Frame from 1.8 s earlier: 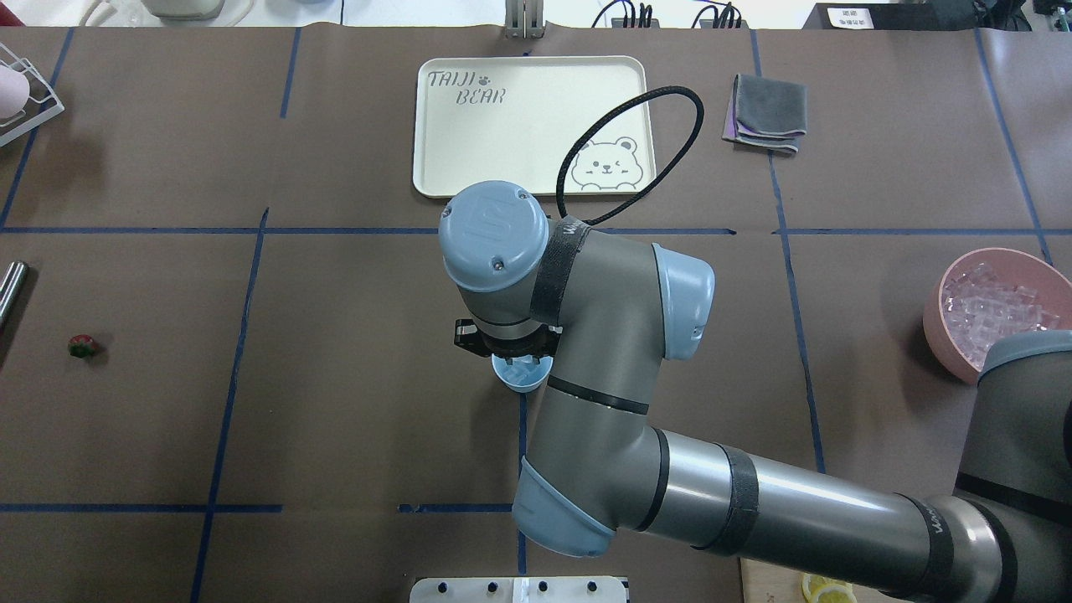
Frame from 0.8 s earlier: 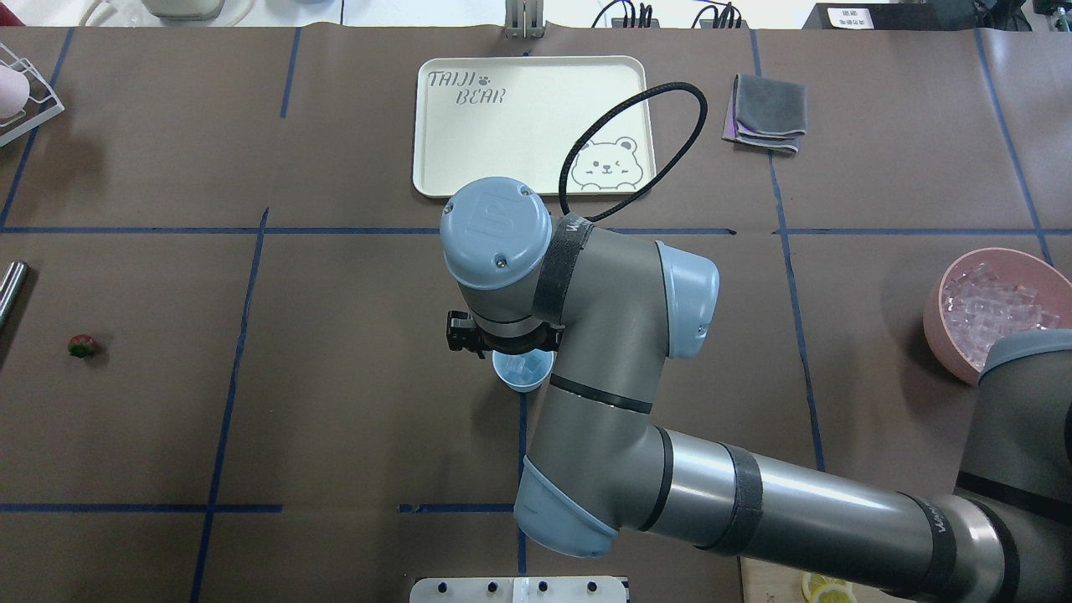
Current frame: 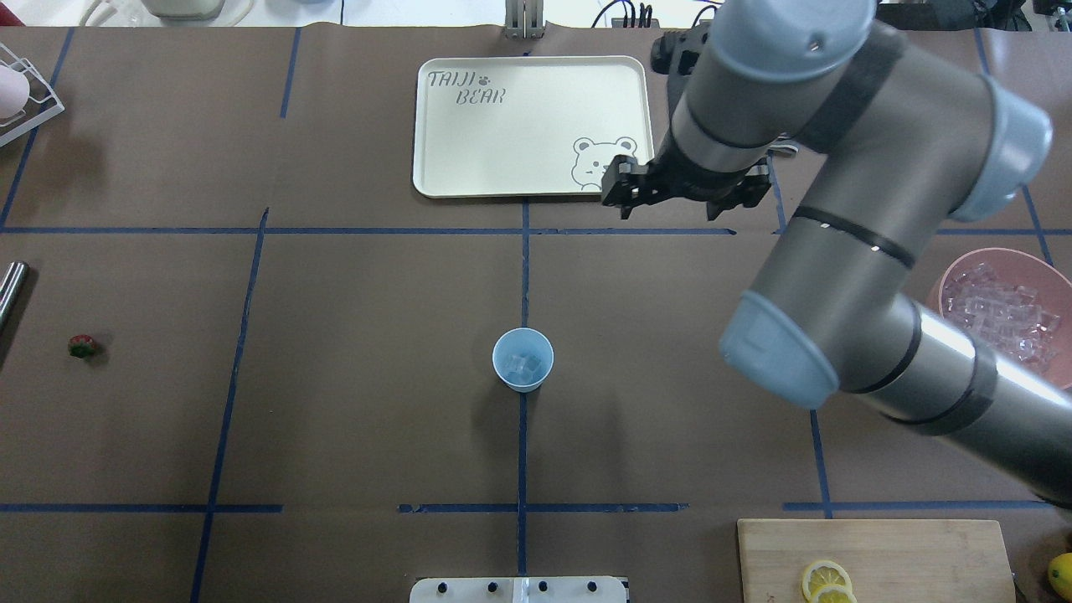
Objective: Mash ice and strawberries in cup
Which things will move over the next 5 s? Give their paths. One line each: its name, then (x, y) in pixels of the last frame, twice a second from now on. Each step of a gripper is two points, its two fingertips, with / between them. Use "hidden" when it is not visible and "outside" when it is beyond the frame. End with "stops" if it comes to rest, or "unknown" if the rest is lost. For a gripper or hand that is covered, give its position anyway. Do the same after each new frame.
robot's left gripper: outside outside outside/(41, 292) (12, 316)/(79, 311) (32, 331)/(98, 325) (46, 339)/(111, 333) (47, 341)/(110, 334) (52, 341)/(108, 335) (57, 342)/(106, 336) (62, 344)/(103, 338) (79, 344)/(100, 341)
robot's right gripper: (629, 211)/(707, 212) (847, 137)/(924, 128) (1059, 140)/outside outside outside stops

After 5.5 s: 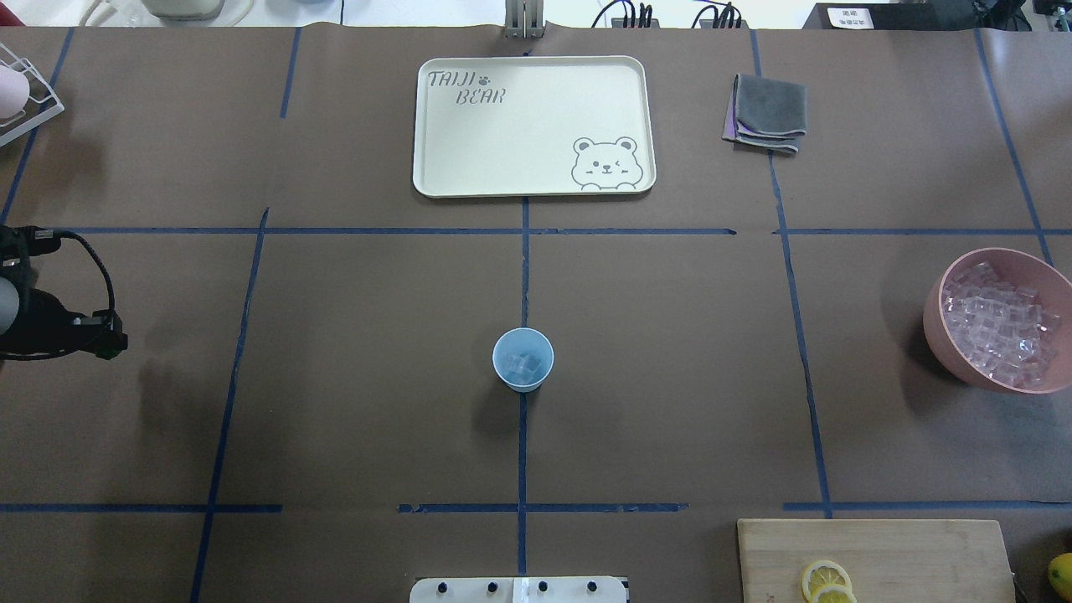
red strawberry: (107, 348) (188, 293) (289, 270) (452, 280) (505, 329) (517, 354) (521, 365) stops
robot's left gripper: (104, 343)/(125, 339) (186, 287)/(210, 283) (345, 268)/(368, 259) (446, 279)/(468, 268) (499, 333)/(520, 323) (507, 351)/(528, 342) (500, 356)/(538, 340) (486, 352)/(552, 328) (417, 299)/(486, 285) (253, 239)/(325, 242) (63, 241)/(134, 254)

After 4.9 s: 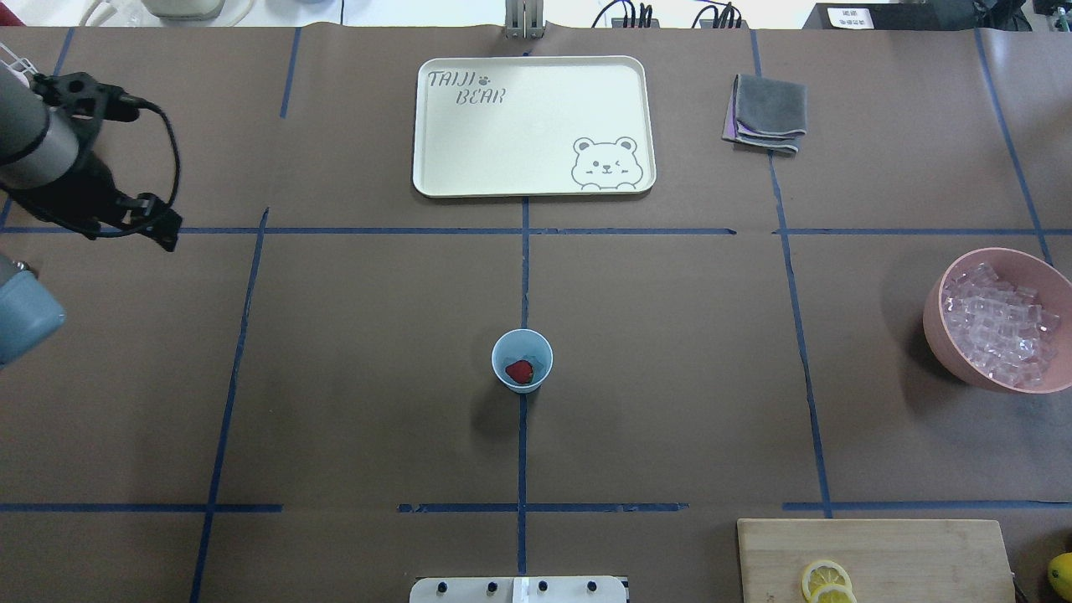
steel muddler with black tip: (3, 301) (3, 301) (3, 301) (3, 301) (3, 301) (3, 301) (3, 301) (3, 302) (5, 312) (10, 298) (22, 272)
robot's left gripper: (102, 234)/(173, 246) outside/(46, 290) outside/(16, 293) outside/(13, 295) outside/(29, 282) outside/(37, 283) outside/(42, 290) outside/(37, 294) (7, 293)/(25, 294) (19, 280)/(36, 280) (46, 207)/(64, 208)

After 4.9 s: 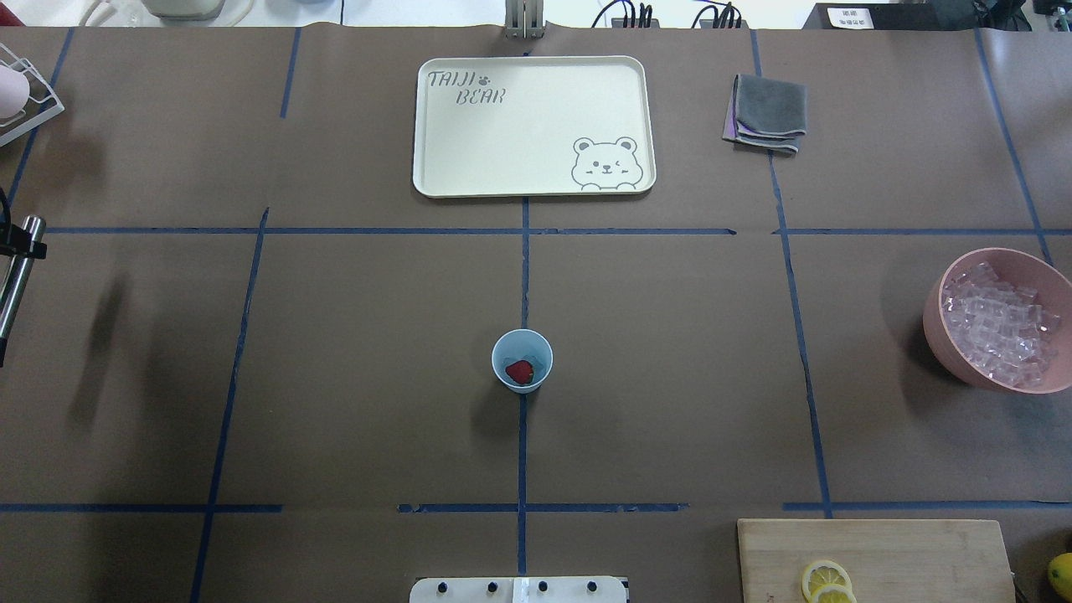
steel muddler with black tip: (13, 290) (69, 207) (206, 143) (318, 190) (430, 237) (462, 260) (475, 274) (492, 270) (499, 262) (505, 275) (509, 288)
robot's left gripper: (36, 228)/(53, 229) (88, 124)/(107, 130) (221, 85)/(241, 95) (344, 114)/(365, 123) (433, 182)/(453, 191) (451, 199)/(469, 208) (464, 231)/(486, 243) (488, 210)/(513, 224) (490, 207)/(515, 220) (499, 224)/(523, 236) (505, 248)/(528, 259)

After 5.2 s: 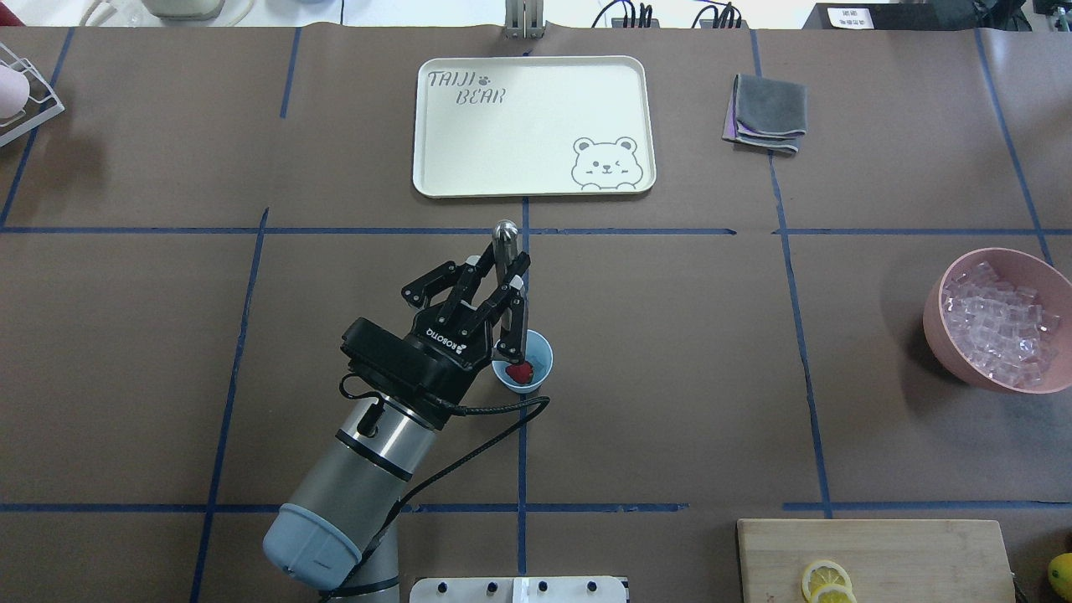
steel muddler with black tip: (511, 293) (519, 302) (524, 311) (523, 319) (523, 322) (514, 305) (485, 269) (431, 216) (354, 174) (276, 172) (152, 234)
robot's left gripper: (508, 252)/(530, 263) (518, 257)/(540, 268) (517, 267)/(538, 277) (515, 275)/(536, 285) (514, 277)/(535, 287) (509, 262)/(531, 272) (472, 221)/(497, 232) (411, 158)/(435, 168) (343, 113)/(361, 121) (241, 115)/(257, 119) (150, 188)/(167, 189)

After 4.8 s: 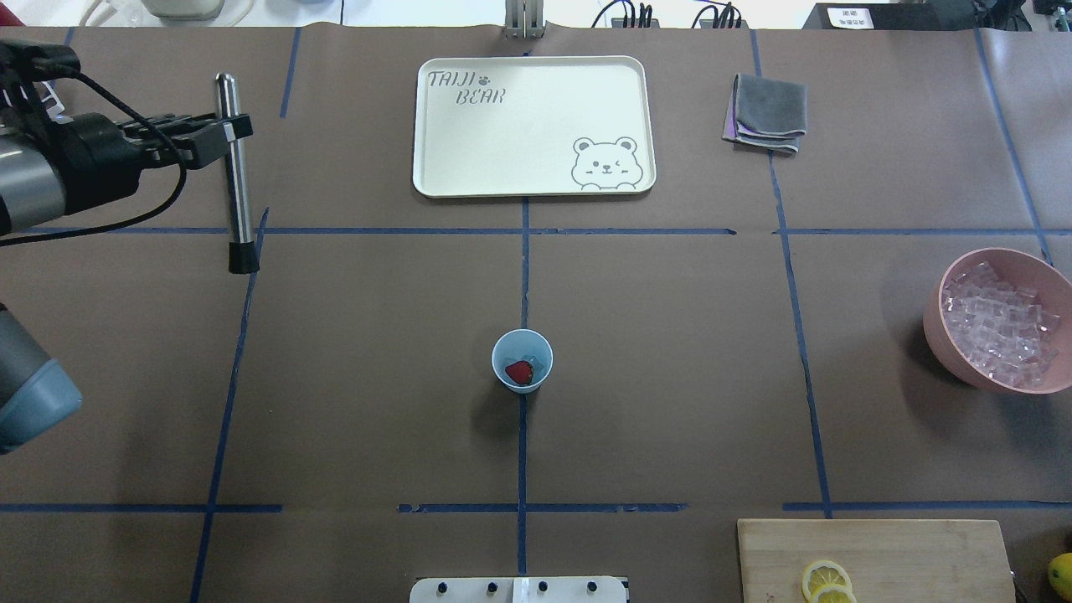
steel muddler with black tip: (236, 174) (114, 252) (43, 287) (20, 300) (5, 308) hidden hidden (2, 301) stops
robot's left gripper: (195, 153)/(212, 156) (106, 216)/(123, 215) (42, 249)/(60, 248) (15, 275)/(34, 275) outside/(18, 286) outside/(1, 284) outside/(1, 284) outside/(4, 286) outside/(14, 288) outside/(9, 280) outside

